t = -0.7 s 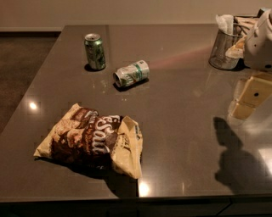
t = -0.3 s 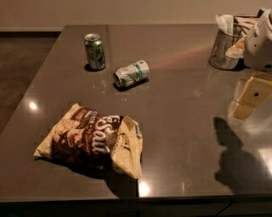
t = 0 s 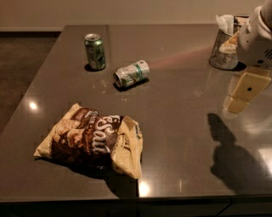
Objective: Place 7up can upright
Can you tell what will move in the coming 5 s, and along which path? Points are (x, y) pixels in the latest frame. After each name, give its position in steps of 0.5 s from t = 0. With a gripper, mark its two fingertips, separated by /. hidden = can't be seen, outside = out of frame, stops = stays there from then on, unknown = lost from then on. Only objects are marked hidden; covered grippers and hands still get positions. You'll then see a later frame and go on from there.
white and green 7up can: (131, 74) (131, 74) (131, 74) (131, 74) (131, 74) (131, 74) (131, 74) (131, 74) (133, 73) (136, 69) (140, 58)
robot gripper with yellow fingers: (228, 116)/(221, 49) (216, 104)/(205, 44) (198, 96)/(182, 45) (179, 91)/(160, 47) (164, 87)/(142, 48) (156, 90)/(133, 52) (148, 92)/(123, 57) (140, 93)/(117, 63) (135, 90)/(120, 68) (133, 83)/(125, 67) (133, 70)/(128, 55)

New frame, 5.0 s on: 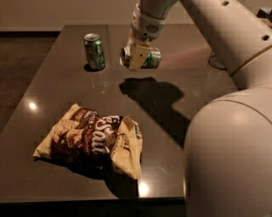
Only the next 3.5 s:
white and green 7up can: (140, 58) (146, 56) (147, 57) (147, 61) (147, 64) (145, 66) (144, 68) (143, 70)
robot gripper with yellow fingers: (133, 70)/(128, 55) (135, 65)/(132, 51) (135, 63)/(134, 50) (134, 64)/(136, 50) (133, 64)/(138, 51) (133, 65)/(137, 53) (132, 66)/(137, 55) (132, 67)/(137, 56)

